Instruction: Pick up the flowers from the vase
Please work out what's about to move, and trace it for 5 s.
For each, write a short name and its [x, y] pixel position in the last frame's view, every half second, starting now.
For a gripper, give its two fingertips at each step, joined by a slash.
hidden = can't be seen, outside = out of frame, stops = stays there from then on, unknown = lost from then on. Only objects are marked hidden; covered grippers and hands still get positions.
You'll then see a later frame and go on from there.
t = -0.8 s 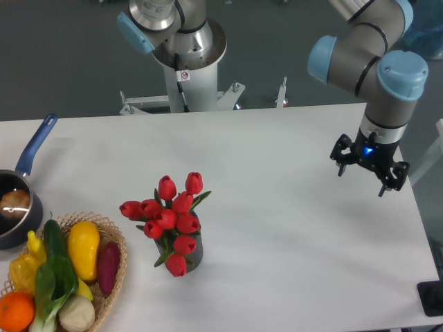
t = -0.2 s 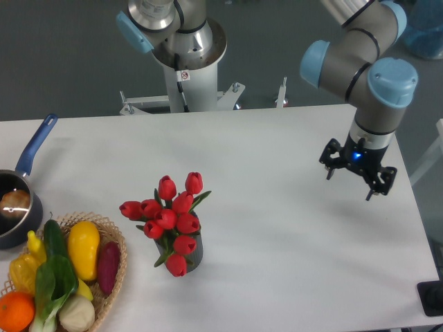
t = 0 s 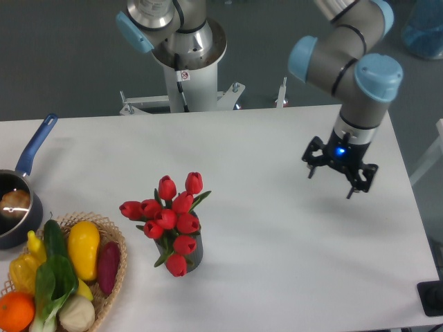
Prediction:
red tulip bouquet: [172, 223] [172, 223] [172, 223] [172, 223] [165, 222] [157, 221] [161, 219] [168, 216] [181, 193] [197, 161] [253, 174]
gripper: [352, 195]/[316, 177] [302, 197]/[267, 176] [236, 208]/[205, 180] [210, 219]/[181, 187] [200, 223]/[173, 191] [176, 218]/[169, 209] [180, 213]/[180, 213] [184, 209]/[184, 209] [192, 186]/[192, 186] [210, 162]/[210, 162] [272, 142]/[272, 142]

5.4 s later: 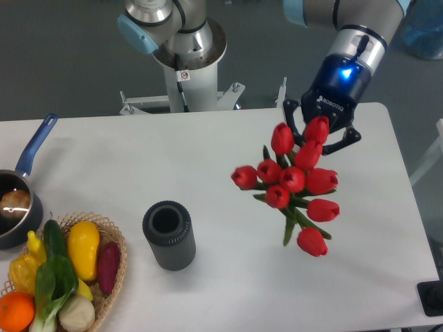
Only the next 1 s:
red tulip bouquet: [296, 183] [316, 201] [320, 176]
gripper: [295, 172]/[295, 172] [330, 175]/[330, 175] [340, 150]/[340, 150]

